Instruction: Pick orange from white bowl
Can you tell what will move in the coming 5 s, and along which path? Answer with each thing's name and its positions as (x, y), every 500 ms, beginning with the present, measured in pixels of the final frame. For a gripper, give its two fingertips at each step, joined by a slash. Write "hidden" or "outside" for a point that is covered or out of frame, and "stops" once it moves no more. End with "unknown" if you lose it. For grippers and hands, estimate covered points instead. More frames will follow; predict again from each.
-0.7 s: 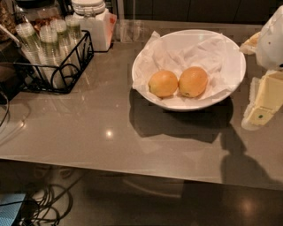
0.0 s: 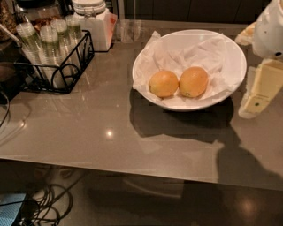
robot gripper: (245, 115)/(237, 41) (234, 84)/(223, 12) (229, 73)/(217, 1) (226, 64)/(218, 2) (222, 59)/(218, 0) (216, 69)/(213, 16) (210, 75)/(207, 26) (205, 78)/(202, 34) (201, 79)/(199, 41) (201, 84)/(199, 50) (200, 86)/(200, 55)

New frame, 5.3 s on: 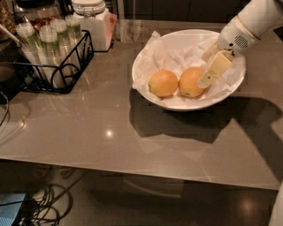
orange: (193, 82) (193, 82) (193, 82) (194, 82) (194, 82) (195, 81) (198, 80) (200, 79) stops
orange: (163, 83) (163, 83) (163, 83) (164, 82) (164, 81) (165, 80) (168, 80) (170, 80) (172, 77) stops
white paper-lined bowl: (189, 70) (189, 70) (189, 70) (190, 70) (190, 69) (191, 69) (193, 68) (196, 67) (198, 65) stops
robot gripper: (200, 86)/(202, 59) (198, 87)/(200, 61) (195, 87)/(198, 64) (194, 89)/(199, 66) (193, 92)/(199, 68) (191, 93)/(200, 69) (188, 92)/(199, 68) (188, 91)/(200, 67) (191, 90)/(203, 69) (193, 89)/(204, 69) (195, 89)/(205, 69)

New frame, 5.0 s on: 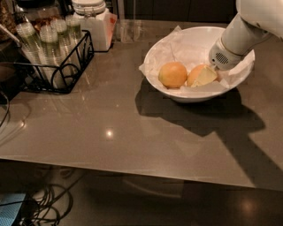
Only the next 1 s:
orange: (202, 78) (199, 68) (197, 57)
robot gripper: (195, 89)/(205, 69) (193, 81)/(201, 58) (191, 72)/(196, 47)

